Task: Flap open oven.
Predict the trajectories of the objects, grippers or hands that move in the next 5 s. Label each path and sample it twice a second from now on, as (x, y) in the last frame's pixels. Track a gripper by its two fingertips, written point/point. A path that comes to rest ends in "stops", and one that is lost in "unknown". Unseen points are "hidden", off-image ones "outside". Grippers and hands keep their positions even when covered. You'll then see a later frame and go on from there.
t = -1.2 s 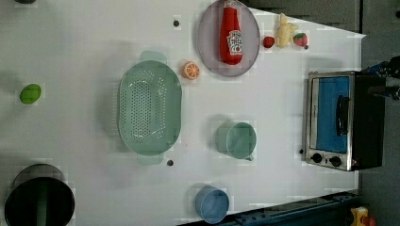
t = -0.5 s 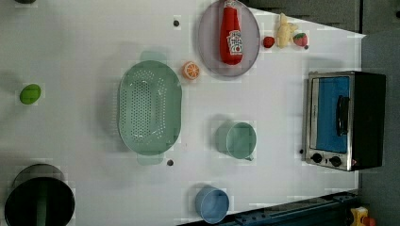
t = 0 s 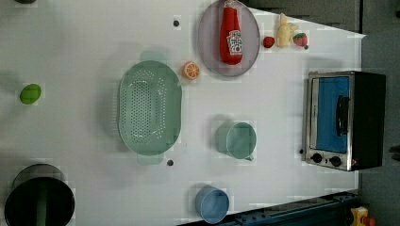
blue oven door with black handle: (333, 115) (333, 115) (333, 115) (333, 115) (333, 115) (333, 115) (331, 115) (328, 114) (316, 114) (302, 113) (298, 113)
robot gripper: (390, 149)/(391, 157) (387, 146)/(387, 150) (398, 142)/(398, 145) outside (353, 118)/(353, 121) (344, 116)/(344, 120) (338, 117)/(338, 120) (328, 116)/(328, 119) (303, 114)/(303, 117) (278, 114)/(278, 118) (276, 108)/(276, 113)

